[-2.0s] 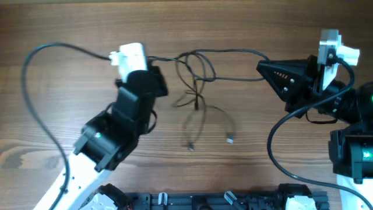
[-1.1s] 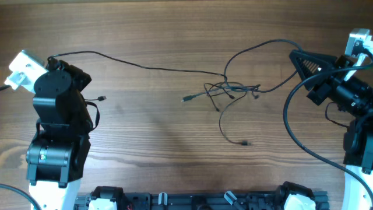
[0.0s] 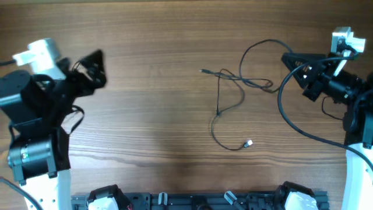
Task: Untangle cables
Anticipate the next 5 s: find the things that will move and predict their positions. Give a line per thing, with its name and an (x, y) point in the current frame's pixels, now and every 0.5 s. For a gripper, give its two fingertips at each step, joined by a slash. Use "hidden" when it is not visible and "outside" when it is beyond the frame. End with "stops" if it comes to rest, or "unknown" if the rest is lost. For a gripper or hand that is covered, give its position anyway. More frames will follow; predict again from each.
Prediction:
thick black cable: (256, 69) (236, 94) (232, 107) (234, 113) (228, 108) (221, 95) (217, 85) (227, 90) (230, 88) (188, 72) (112, 82)
black cable with silver plug: (232, 108) (230, 118) (233, 140) (238, 146) (237, 143) (233, 141) (231, 139) (235, 138) (239, 136) (229, 132) (196, 137)
robot's left gripper: (72, 59)/(103, 52) (182, 57)/(205, 80) (211, 66)/(229, 100) (199, 71)/(217, 106) (227, 95)/(227, 95) (216, 71)/(216, 71) (229, 87)/(229, 87) (224, 69)/(224, 69) (221, 76)/(221, 76) (133, 39)/(133, 40) (103, 32)/(104, 32)
robot's right gripper: (282, 57)/(283, 57) (256, 82)/(256, 81) (242, 92)/(242, 92) (244, 78)/(244, 78) (243, 94)/(243, 94) (240, 89)/(249, 68) (243, 61)/(264, 53) (236, 73)/(251, 57) (261, 64)/(291, 65) (267, 64)/(299, 66) (262, 68)/(292, 68)

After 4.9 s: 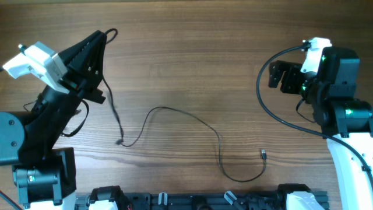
thick black cable: (111, 85) (118, 71) (172, 74) (214, 75) (214, 77) (223, 92) (219, 87) stops
black cable with silver plug: (195, 140) (201, 125) (215, 129) (226, 131) (228, 130) (242, 123) (238, 123) (237, 124) stops
robot's left gripper: (103, 32)/(103, 32) (101, 19)/(101, 19) (201, 32)/(201, 32) (220, 38)/(220, 38) (197, 22)/(197, 22) (128, 10)/(129, 10) (191, 76)/(199, 88) (203, 61)/(215, 80) (213, 56)/(224, 73) (207, 58)/(220, 76) (218, 55)/(223, 60)
robot's right gripper: (270, 66)/(302, 69) (241, 82)/(263, 72) (229, 88)/(243, 80) (197, 108)/(210, 102) (214, 106)/(214, 106) (257, 93)/(257, 94) (233, 86)/(233, 86) (229, 90)/(229, 90) (227, 91)/(227, 91) (228, 89)/(228, 89) (217, 96)/(217, 96)

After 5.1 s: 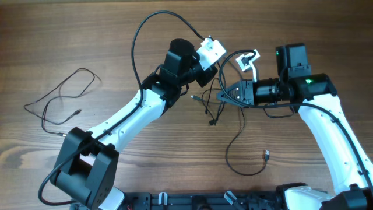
thick black cable: (218, 89) (211, 75) (214, 71) (198, 73) (188, 75) (181, 76) (164, 84) (158, 89) stops
black cable with silver plug: (234, 125) (232, 122) (228, 127) (224, 128) (225, 129) (227, 130) stops
robot's left gripper: (219, 56)/(219, 56) (211, 35)/(211, 35) (225, 37)/(225, 37) (176, 22)/(176, 22) (187, 29)/(187, 29) (181, 24)/(181, 24) (126, 51)/(151, 53) (75, 73)/(103, 63) (38, 103)/(66, 86) (35, 111)/(57, 89) (75, 87)/(101, 85)
robot's right gripper: (217, 96)/(217, 96) (216, 87)/(225, 89) (213, 85)/(214, 85) (213, 77)/(223, 82) (202, 85)/(215, 84) (220, 83)/(223, 83) (220, 83)/(231, 86) (220, 81)/(238, 85) (219, 81)/(242, 85) stops

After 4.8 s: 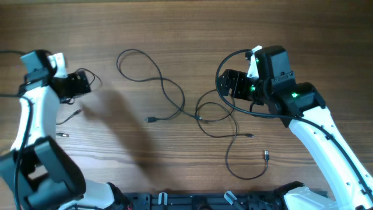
thin black cable: (59, 103) (59, 103) (47, 102) (30, 113) (11, 153) (12, 158) stops
thick black cable: (158, 88) (158, 88) (158, 88) (158, 88) (158, 88) (158, 88) (158, 88) (158, 88) (156, 89) (155, 90) (112, 92)
robot's left gripper: (59, 91)/(86, 83) (70, 87)/(97, 87) (67, 86)/(67, 86) outside outside outside (119, 50)/(143, 45) (118, 60)/(142, 60) (111, 66)/(136, 65) (114, 68)/(114, 68) outside
robot's right gripper: (218, 80)/(243, 86) (218, 80)/(243, 86) (218, 83)/(244, 89) (218, 82)/(244, 88) (218, 83)/(244, 89) (218, 83)/(244, 89) (218, 85)/(245, 91) (219, 88)/(246, 94) (220, 92)/(247, 99) stops

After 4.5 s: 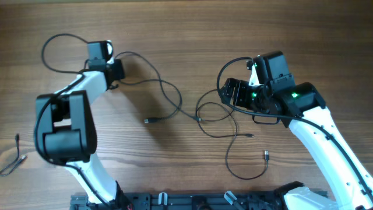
thick black cable: (155, 90) (112, 92) (69, 94) (26, 97) stops
black cable with silver plug: (228, 132) (228, 132) (228, 132) (228, 132) (228, 132) (228, 132) (228, 132) (229, 132) (209, 106) (70, 23) (36, 50)
robot's left gripper: (114, 68)/(114, 68) outside outside outside (82, 81)/(105, 68) (177, 113)/(203, 111) (197, 128)/(218, 122) (200, 126)/(210, 122) (189, 93)/(189, 93) (12, 4)/(12, 4) outside
robot's right gripper: (220, 92)/(247, 99) (220, 92)/(247, 99) (220, 92)/(247, 99) (220, 92)/(247, 99) (225, 91)/(253, 98) (286, 90)/(311, 111) (288, 90)/(313, 111) (287, 90)/(314, 110) (286, 91)/(312, 110) (283, 91)/(310, 110) (282, 90)/(308, 109)

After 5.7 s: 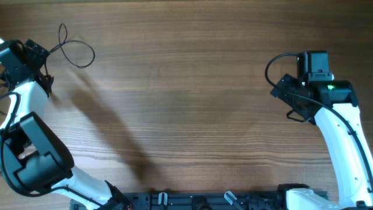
robot's left gripper: (14, 68)/(33, 45) (75, 90)/(97, 74) (136, 105)/(167, 105) (139, 81)/(170, 88) (121, 97)/(152, 112) (107, 111)/(136, 112) stops
robot's right gripper: (281, 91)/(307, 110) (279, 89)/(307, 105) (279, 83)/(307, 99) (279, 83)/(307, 98) (279, 83)/(307, 98) (279, 83)/(307, 98) (279, 83)/(307, 98) (279, 83)/(307, 98) (281, 58)/(308, 70) (278, 82)/(308, 86) (276, 86)/(306, 89)

